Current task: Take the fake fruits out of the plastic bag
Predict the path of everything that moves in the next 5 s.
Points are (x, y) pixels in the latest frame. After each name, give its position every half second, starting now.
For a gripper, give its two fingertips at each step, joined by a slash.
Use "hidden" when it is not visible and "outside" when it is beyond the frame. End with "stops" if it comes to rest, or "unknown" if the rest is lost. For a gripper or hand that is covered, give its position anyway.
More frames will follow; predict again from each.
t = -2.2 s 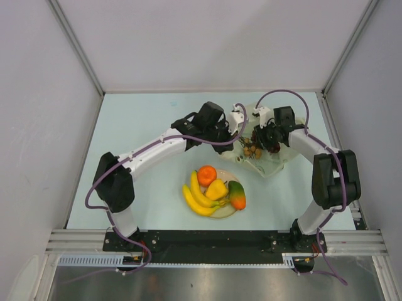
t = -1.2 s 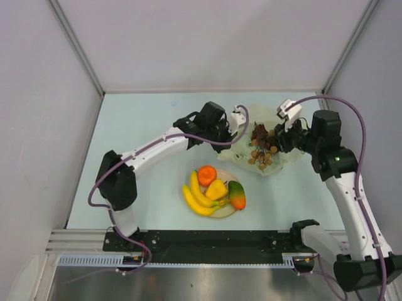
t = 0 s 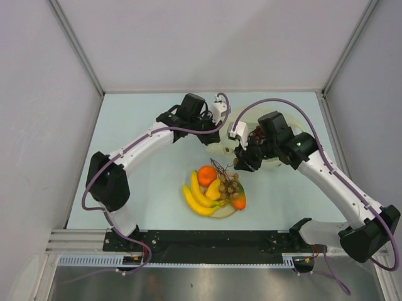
tan longan bunch with stems: (227, 181) (221, 186) (213, 197) (210, 212) (206, 226) (192, 238) (186, 237) (182, 232) (189, 215) (221, 168) (226, 171)
pale green plastic bag: (258, 133) (259, 133) (259, 133) (259, 133) (259, 133) (255, 133) (253, 134) (252, 134) stops
robot's left gripper: (220, 141)/(220, 141) (220, 142)/(220, 142) (220, 141)/(220, 141) (220, 141)/(220, 141) (219, 141)/(219, 141) (212, 137)/(214, 139) (201, 125)/(203, 127) stops
robot's right gripper: (235, 167)/(236, 162) (221, 177)/(222, 172) (217, 189)/(219, 170) (224, 181)/(229, 158) (229, 186)/(233, 166) (219, 220)/(212, 201) (194, 244)/(183, 231) (187, 245)/(183, 241) (179, 209)/(179, 209) (222, 160)/(222, 160) (229, 169)/(229, 169)

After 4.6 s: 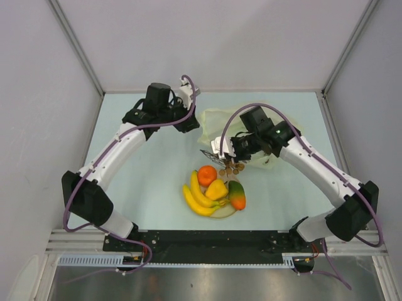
tan longan bunch with stems: (225, 164) (226, 173) (225, 177) stops
dark red grape bunch: hidden hidden (264, 138) (264, 138) (264, 138) hidden (264, 138) hidden hidden (245, 125) (238, 126)
pale green plastic bag: (251, 134) (249, 133) (249, 132) (249, 132) (249, 132) (248, 135) (248, 136) (248, 137) (250, 137) (248, 136) (243, 137)
robot's left gripper: (197, 123)/(199, 125) (198, 124)/(200, 126) (197, 126)/(200, 128) (197, 127)/(200, 129) (199, 129)/(201, 131) (199, 129)/(202, 131) (205, 128)/(206, 129) (214, 134)/(218, 139) (207, 127)/(218, 136) (217, 129)/(217, 129) (214, 93)/(214, 93)
robot's right gripper: (225, 158)/(225, 158) (230, 175)/(230, 175) (222, 174)/(222, 174) (220, 176)/(217, 171) (213, 176)/(213, 176) (210, 176)/(209, 168) (233, 143)/(237, 135) (250, 145)/(254, 138) (260, 145)/(267, 135) (260, 134)/(260, 134) (240, 118)/(240, 118)

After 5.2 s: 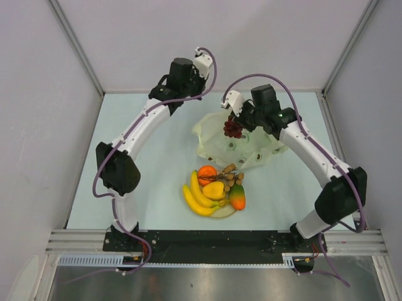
tan longan bunch with stems: (226, 177) (226, 177) (226, 177) (226, 177) (226, 177) (227, 175) (227, 175) (227, 174) (226, 172) (225, 167) (223, 164)
dark red grape bunch: (233, 127) (222, 162) (213, 192) (217, 201) (215, 201) (212, 199) stops
pale green plastic bag: (241, 138) (241, 135) (241, 132) (241, 132) (241, 132) (241, 132) (241, 132) (240, 132) (241, 129) (241, 122) (238, 116)
robot's left gripper: (204, 87)/(205, 88) (183, 89)/(200, 100) (164, 88)/(184, 99) (163, 90)/(183, 101) (167, 94)/(186, 106) (169, 97)/(188, 109) (169, 97)/(189, 109) (160, 85)/(182, 96) (149, 91)/(171, 103) (152, 105)/(172, 117) (165, 114)/(182, 126)
robot's right gripper: (238, 122)/(238, 122) (226, 154)/(226, 154) (220, 185)/(220, 185) (223, 197)/(223, 197) (216, 188)/(216, 188) (212, 187)/(210, 181) (212, 186)/(209, 176) (236, 163)/(239, 142) (257, 178)/(257, 178) (246, 127)/(246, 127) (247, 129)/(248, 129)

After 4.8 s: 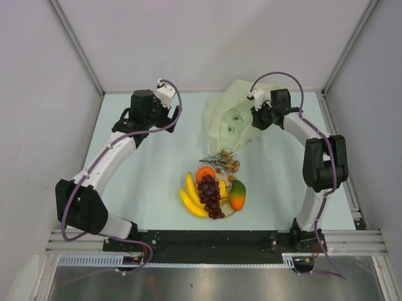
tan longan bunch with stems: (224, 164) (222, 164) (223, 164) (223, 164) (226, 157) (229, 149) (233, 159) (236, 176) (230, 177) (226, 168) (223, 156)
pale green plastic bag: (239, 116) (237, 117) (238, 117) (238, 117) (239, 113) (240, 108) stops
robot's left gripper: (156, 109)/(176, 120) (181, 135)/(191, 145) (198, 157)/(204, 163) (207, 158)/(210, 162) (212, 152)/(212, 152) (218, 137)/(218, 137) (222, 147)/(222, 147) (229, 167)/(229, 167) (223, 173)/(223, 173) (218, 175)/(219, 179) (211, 163)/(215, 173)
robot's right gripper: (253, 125)/(253, 124) (245, 133)/(246, 132) (245, 133)/(246, 132) (246, 133)/(247, 132) (246, 132)/(247, 132) (247, 133)/(248, 133) (245, 133)/(246, 133) stops

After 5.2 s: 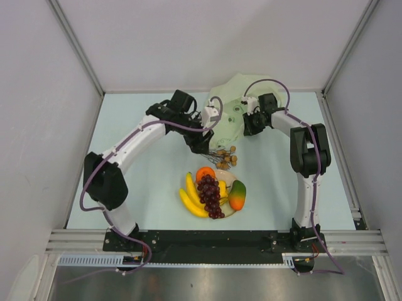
tan longan bunch with stems: (222, 157) (222, 157) (222, 157) (234, 136) (237, 149) (237, 172) (231, 177) (229, 183) stops
robot's left gripper: (203, 142)/(209, 154) (201, 142)/(204, 155) (205, 150)/(206, 155) (213, 141)/(213, 141) (213, 166)/(213, 166) (214, 166)/(214, 166) (212, 165)/(212, 165) (208, 175)/(207, 177) (207, 178)/(203, 186) (207, 163)/(198, 184) (155, 130)/(171, 150)
robot's right gripper: (245, 134)/(246, 134) (244, 135)/(246, 134) (241, 135)/(243, 134) (241, 135)/(243, 134) (242, 135)/(244, 134) (244, 130)/(250, 128) (250, 133)/(257, 131) (252, 134)/(259, 131) (249, 148)/(256, 143) (248, 148)/(254, 144) (257, 140)/(274, 134)

